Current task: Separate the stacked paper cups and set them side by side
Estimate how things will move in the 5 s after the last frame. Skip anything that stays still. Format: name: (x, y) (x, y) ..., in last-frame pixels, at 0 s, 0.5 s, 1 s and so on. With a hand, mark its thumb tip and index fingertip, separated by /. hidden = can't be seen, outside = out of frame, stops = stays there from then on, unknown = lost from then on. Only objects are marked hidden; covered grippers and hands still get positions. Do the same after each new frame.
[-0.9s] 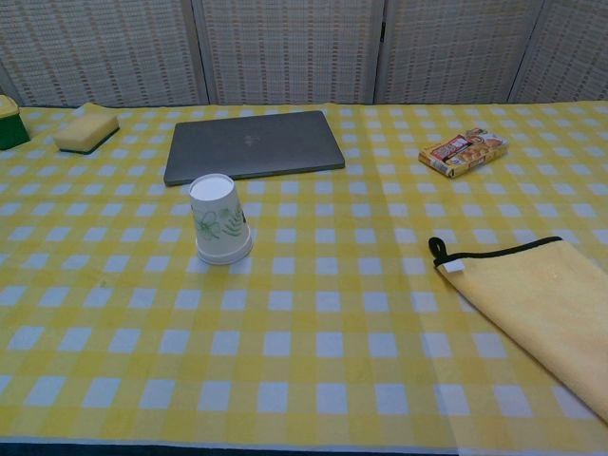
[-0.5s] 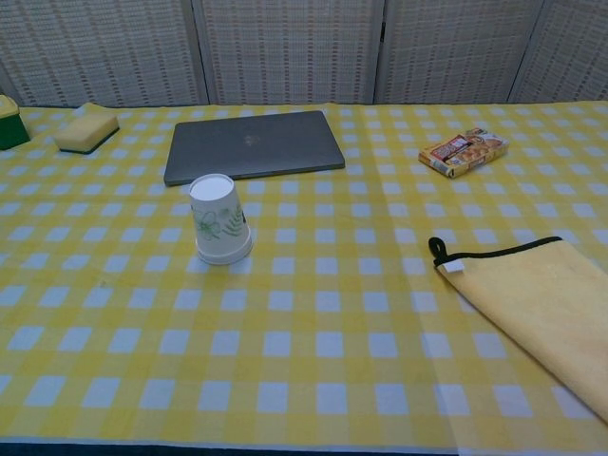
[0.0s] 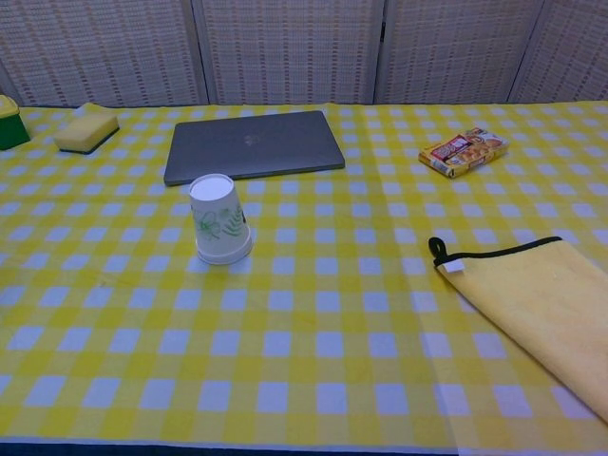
white paper cup with green leaf print: (219, 217) (219, 217) (219, 217) (219, 217) (219, 217) (219, 217) (219, 217) (218, 220) (222, 216) (227, 184) (191, 151)
left robot hand: outside (0, 185)/(56, 143) (101, 194)/(158, 151) (181, 195)/(236, 152) (180, 203)/(230, 165) (183, 211)/(228, 178) (191, 210)/(232, 180) (198, 211)/(233, 187) (202, 206)/(236, 181) (207, 175)/(244, 146) (166, 138)/(204, 109)

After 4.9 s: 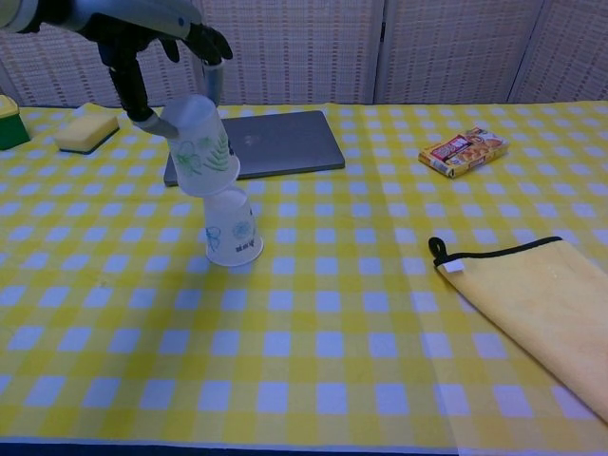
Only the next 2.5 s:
white paper cup with green leaf print: (200, 147) (151, 165) (148, 196) (147, 222) (151, 227) (152, 227)
left robot hand: (177, 135)/(215, 105) (122, 152)/(161, 124) (120, 185)/(156, 158) (119, 214)/(155, 186) (112, 206)/(164, 152) outside

